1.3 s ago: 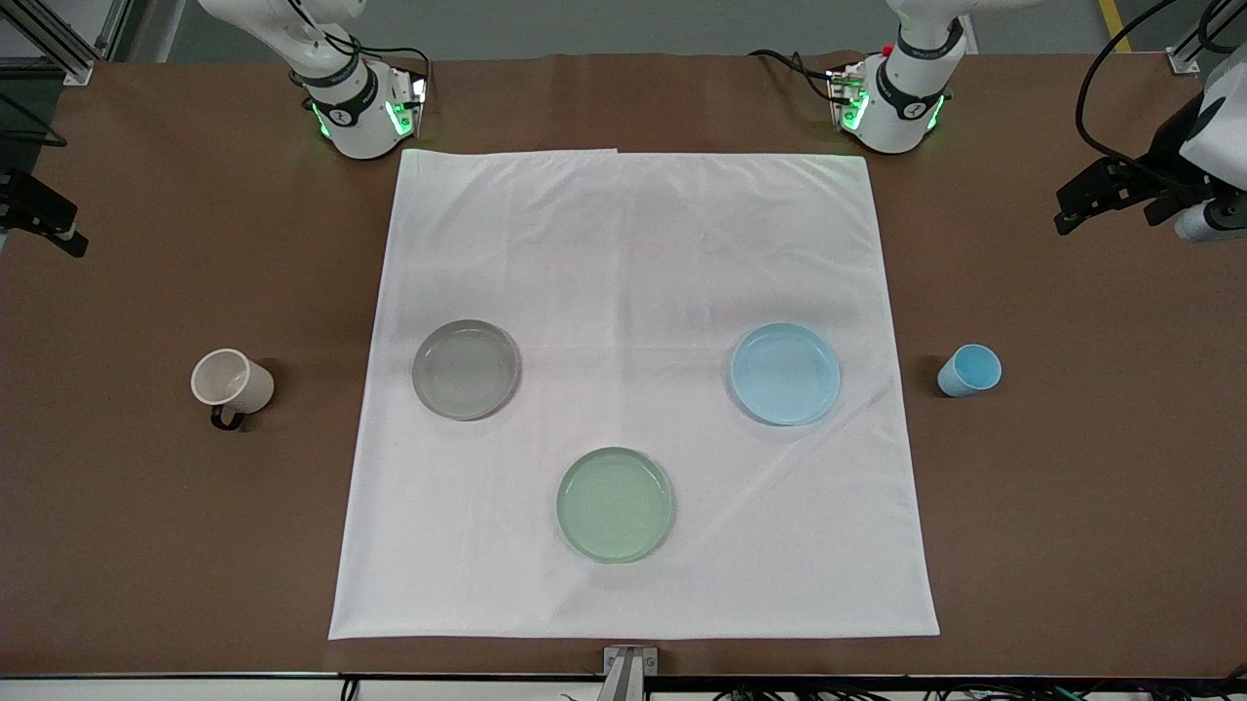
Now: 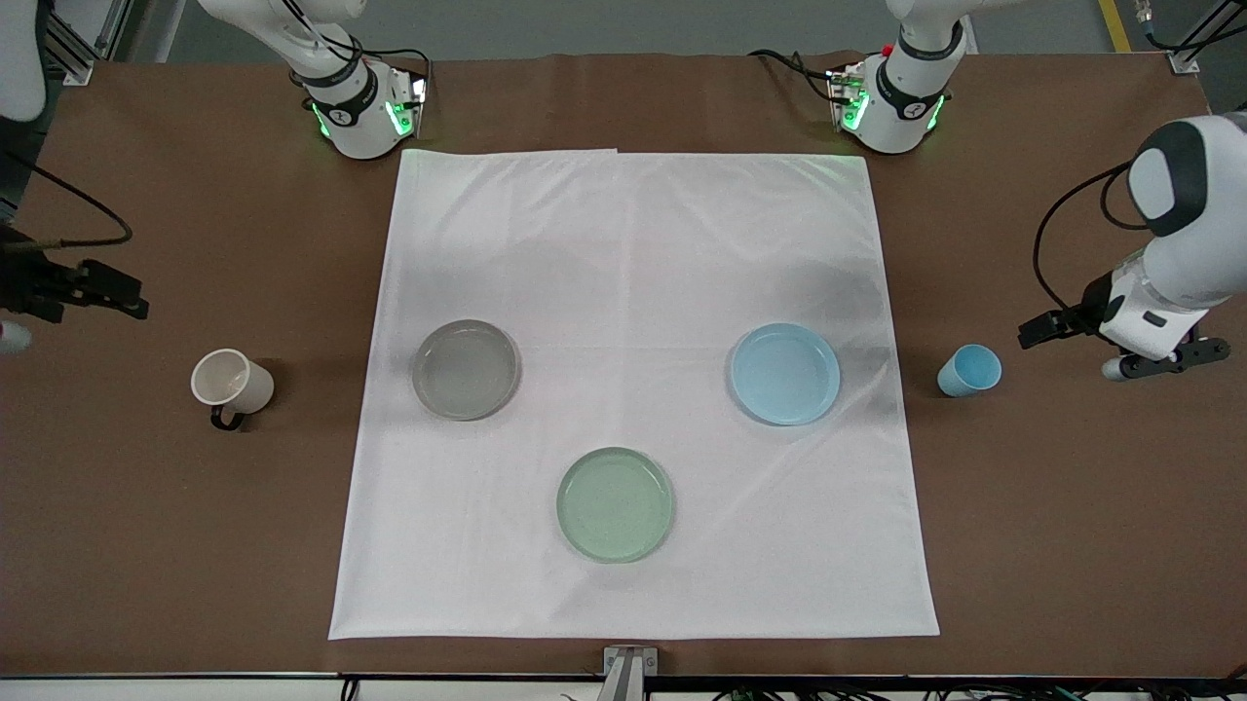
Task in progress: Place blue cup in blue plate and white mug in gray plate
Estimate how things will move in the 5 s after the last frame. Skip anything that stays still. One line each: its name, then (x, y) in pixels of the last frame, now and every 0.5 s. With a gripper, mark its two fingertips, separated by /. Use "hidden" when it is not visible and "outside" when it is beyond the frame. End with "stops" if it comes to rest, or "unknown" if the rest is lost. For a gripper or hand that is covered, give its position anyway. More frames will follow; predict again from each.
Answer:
blue cup: (968, 370) (967, 370) (963, 373) (910, 371) (828, 366) (797, 365) stops
white mug with black handle: (232, 386) (232, 386) (232, 386) (232, 386) (232, 386) (231, 388) (270, 367) (357, 353) (427, 351) (449, 355) (458, 358)
robot's left gripper: (1023, 344)/(1081, 331) (977, 371)/(1018, 362) (978, 374)/(987, 373) (943, 375)/(945, 374) (829, 358)/(831, 358) (801, 369)/(817, 364) (873, 400)/(927, 377) (1025, 374)/(1090, 354) (1103, 273)/(1188, 264) (1104, 232)/(1191, 224) (1086, 233)/(1172, 226)
robot's right gripper: (66, 317)/(145, 313) (157, 395)/(218, 392) (184, 421)/(238, 417) (201, 425)/(251, 421) (216, 426)/(244, 424) (218, 433)/(229, 432) (242, 421)/(254, 419) (380, 397)/(392, 397) (422, 403)/(433, 403) (449, 401)/(460, 401) (446, 405)/(457, 404)

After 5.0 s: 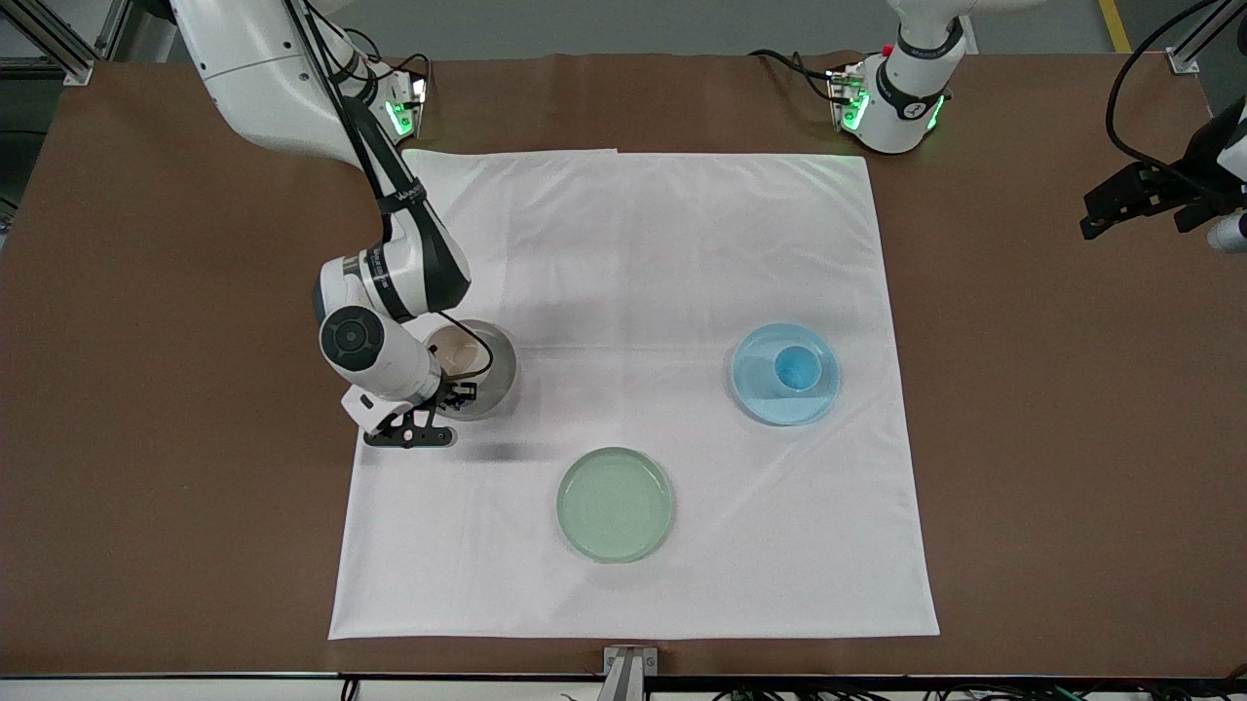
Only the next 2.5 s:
robot's left gripper: (1086, 233)/(1172, 226) (1086, 233)/(1172, 227) (1086, 232)/(1171, 226) (1063, 231)/(1148, 227) (1050, 225)/(1135, 222) (1051, 226)/(1136, 223)
robot's right gripper: (446, 405)/(457, 404) (438, 403)/(462, 403) (356, 342)/(416, 346) (195, 263)/(262, 267) (118, 264)/(185, 266) (30, 262)/(111, 264)

